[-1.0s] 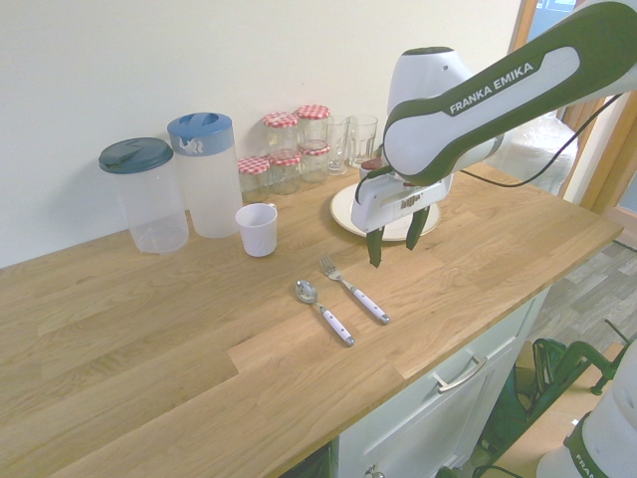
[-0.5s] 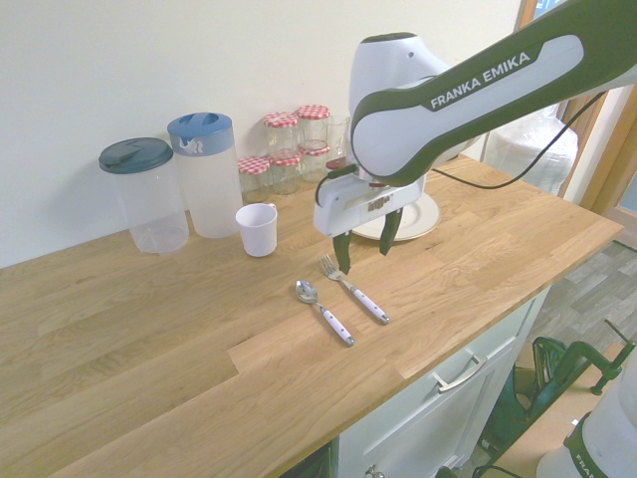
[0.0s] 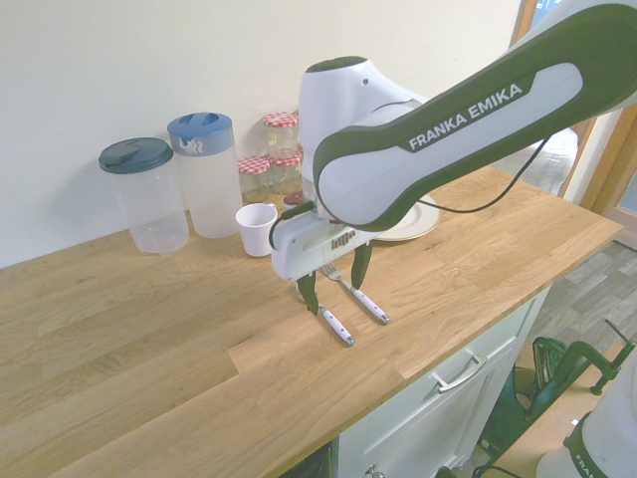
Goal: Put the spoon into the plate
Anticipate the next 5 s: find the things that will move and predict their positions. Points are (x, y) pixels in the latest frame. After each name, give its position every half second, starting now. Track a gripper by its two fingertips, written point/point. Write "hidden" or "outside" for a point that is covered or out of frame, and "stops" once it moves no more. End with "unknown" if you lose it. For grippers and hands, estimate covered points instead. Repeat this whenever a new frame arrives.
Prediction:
white-handled spoon: (323, 312) (323, 312) (323, 312) (323, 312) (321, 313) (321, 310) (343, 243) (376, 200) (384, 193) (380, 195) (376, 197)
gripper: (355, 285)/(316, 309) (356, 316)/(318, 341) (355, 319)/(317, 343) (352, 319)/(317, 340) (341, 325)/(322, 337) (337, 327)/(334, 329) (349, 259)/(347, 260) (396, 205)/(394, 206) (397, 201)/(396, 202) (384, 207)/(383, 208) (386, 205)/(384, 206)

